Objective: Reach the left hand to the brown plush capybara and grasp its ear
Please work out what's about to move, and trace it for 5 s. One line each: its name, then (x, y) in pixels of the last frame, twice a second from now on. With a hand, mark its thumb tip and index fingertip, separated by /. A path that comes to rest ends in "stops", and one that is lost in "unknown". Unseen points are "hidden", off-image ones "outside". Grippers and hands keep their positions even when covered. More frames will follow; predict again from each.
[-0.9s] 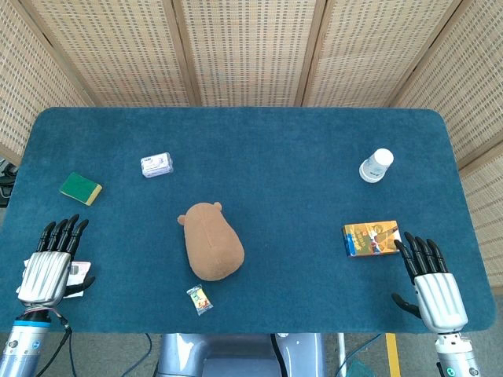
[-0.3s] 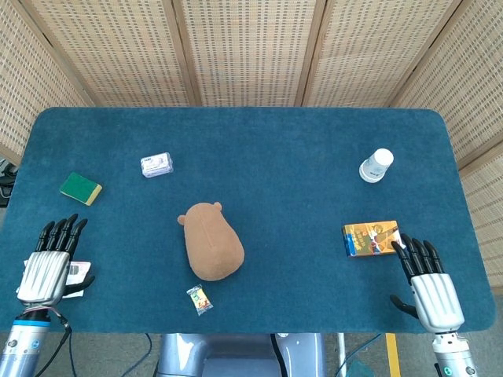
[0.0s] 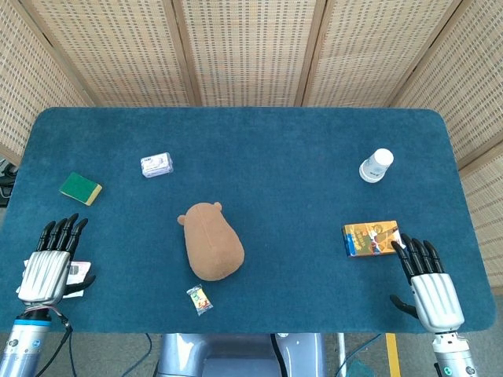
left robot hand: (95, 276)/(87, 219) (99, 275)/(91, 218) (116, 255)/(112, 220) (127, 224)/(126, 206) (154, 217)/(152, 205) (170, 219)/(170, 210) (178, 220)/(178, 211) (182, 223)/(182, 215) (185, 224)/(185, 215) (188, 219)/(188, 212) (189, 218)/(189, 211)
right robot hand: (391, 296)/(392, 242) (391, 296)/(392, 242) (391, 291)/(394, 238) (394, 289)/(396, 236) (394, 288)/(398, 234) (396, 287)/(401, 232) stops

